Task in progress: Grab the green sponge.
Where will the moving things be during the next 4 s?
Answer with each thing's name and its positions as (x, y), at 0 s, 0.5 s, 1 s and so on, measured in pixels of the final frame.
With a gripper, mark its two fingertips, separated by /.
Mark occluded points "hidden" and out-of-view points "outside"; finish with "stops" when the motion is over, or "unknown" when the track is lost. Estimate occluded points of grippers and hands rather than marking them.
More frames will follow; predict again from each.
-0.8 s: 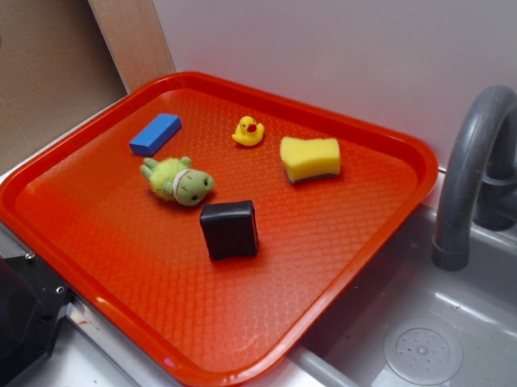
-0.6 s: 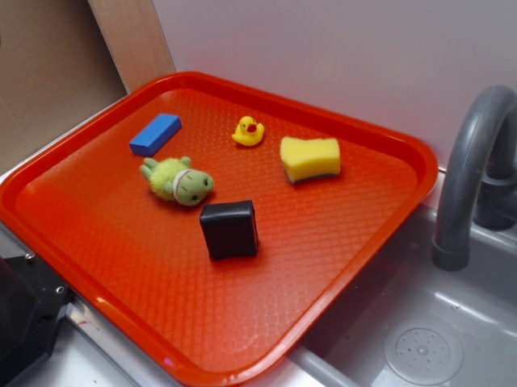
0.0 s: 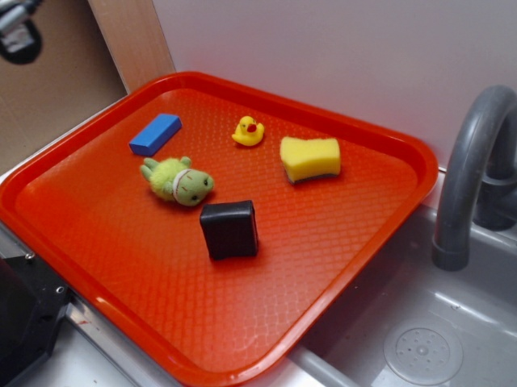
yellow sponge with green scouring pad: (311, 160) (311, 160) (311, 160) (311, 160) (311, 160) (313, 161) (315, 164) (256, 91) (176, 12)
robot's right gripper: (8, 30)/(35, 51) (102, 8)/(126, 36) (185, 3)/(197, 41) (242, 32)/(251, 72) (282, 97)/(294, 136) (302, 152)/(310, 188) (301, 167)/(306, 195) (249, 109)/(258, 128) (159, 37)/(176, 50)

